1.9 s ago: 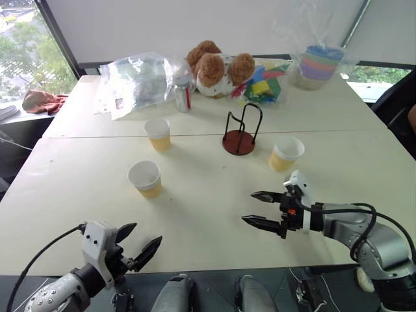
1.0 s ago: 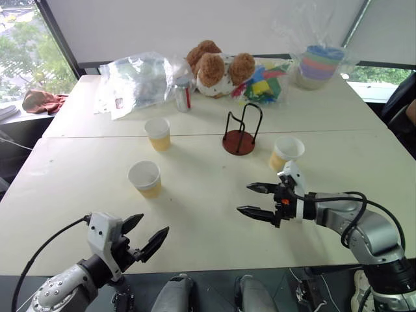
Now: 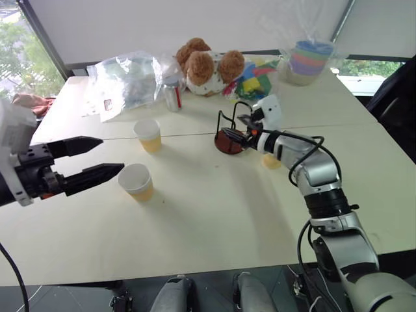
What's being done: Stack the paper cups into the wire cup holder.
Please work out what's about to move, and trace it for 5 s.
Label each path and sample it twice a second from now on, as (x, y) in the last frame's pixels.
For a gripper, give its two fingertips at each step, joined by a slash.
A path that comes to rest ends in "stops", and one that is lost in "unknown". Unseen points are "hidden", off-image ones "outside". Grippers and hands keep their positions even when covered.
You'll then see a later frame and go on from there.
wire cup holder with wooden base: (232, 131) (228, 131) (221, 150) (213, 174) (216, 174) stops
yellow and white paper cup: (278, 151) (278, 151) (278, 151) (278, 151) (278, 151) (277, 151) (275, 146) (273, 134) (240, 118) (227, 133) (222, 153)
left gripper: (104, 141)/(125, 165) (107, 137)/(129, 162) (111, 139)/(132, 163) (115, 142)/(134, 165) (135, 151)/(146, 182) (146, 162)/(154, 195) (144, 165)/(154, 197) (141, 163)/(151, 195) (139, 162)/(149, 194) (140, 165)/(151, 196) (125, 161)/(138, 191)
right gripper: (237, 116)/(221, 129) (228, 120)/(220, 126) (222, 137)/(211, 145) (216, 157)/(200, 169) (253, 120)/(237, 144) (273, 121)/(267, 148) (275, 134)/(274, 156) (280, 131)/(272, 145) (252, 116)/(241, 135) (238, 131)/(230, 150) (232, 123)/(237, 150)

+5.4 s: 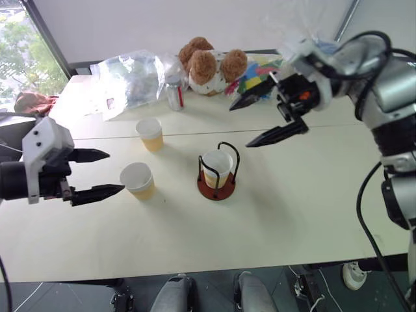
yellow and white paper cup: (138, 181) (138, 181) (138, 181) (157, 144) (181, 97) (220, 129) (224, 136) (220, 134) (220, 138) (222, 144) (222, 161)
left gripper: (110, 155)/(125, 187) (119, 165)/(127, 197) (137, 172)/(135, 203) (156, 140)/(158, 164) (176, 96)/(184, 111) (216, 125)/(221, 141) (219, 136)/(222, 150) (217, 133)/(219, 147) (216, 136)/(218, 151) (219, 141)/(220, 156) (228, 122)/(216, 147)
right gripper: (229, 110)/(245, 146) (235, 135)/(243, 170) (239, 157)/(235, 189) (252, 153)/(245, 183) (268, 149)/(258, 176) (273, 154)/(259, 181) (275, 154)/(260, 179) (275, 152)/(259, 177) (273, 154)/(257, 179) (269, 160)/(255, 187) (268, 155)/(254, 182)

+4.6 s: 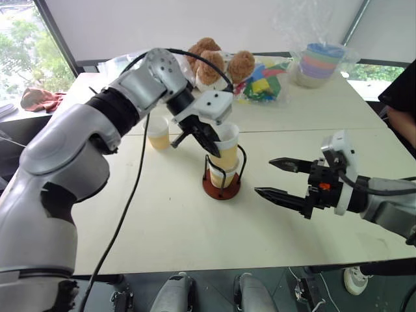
yellow and white paper cup: (223, 146) (222, 164) (226, 165) (226, 165) (226, 165) (226, 165) (225, 165) (227, 165) (227, 165) (222, 165) (226, 165)
yellow and white paper cup: (157, 133) (154, 133) (157, 133) (157, 133) (157, 133) (167, 125) (218, 101) (221, 136) (228, 155) (222, 161) (226, 161)
left gripper: (220, 142)/(221, 157) (229, 118)/(215, 144) (143, 108)/(146, 133) (147, 117)/(151, 140) (155, 126)/(158, 145) (168, 126)/(171, 137) (211, 100)/(218, 116) (214, 131)/(217, 147) (227, 149)/(218, 161) (224, 84)/(216, 118) (134, 140)/(157, 150)
right gripper: (268, 162)/(254, 189) (268, 153)/(254, 181) (252, 129)/(242, 162) (253, 131)/(243, 162) (258, 130)/(246, 160) (264, 135)/(252, 164) (277, 156)/(261, 183) (276, 161)/(259, 187) (276, 158)/(258, 185) (282, 150)/(263, 171) (304, 135)/(280, 140)

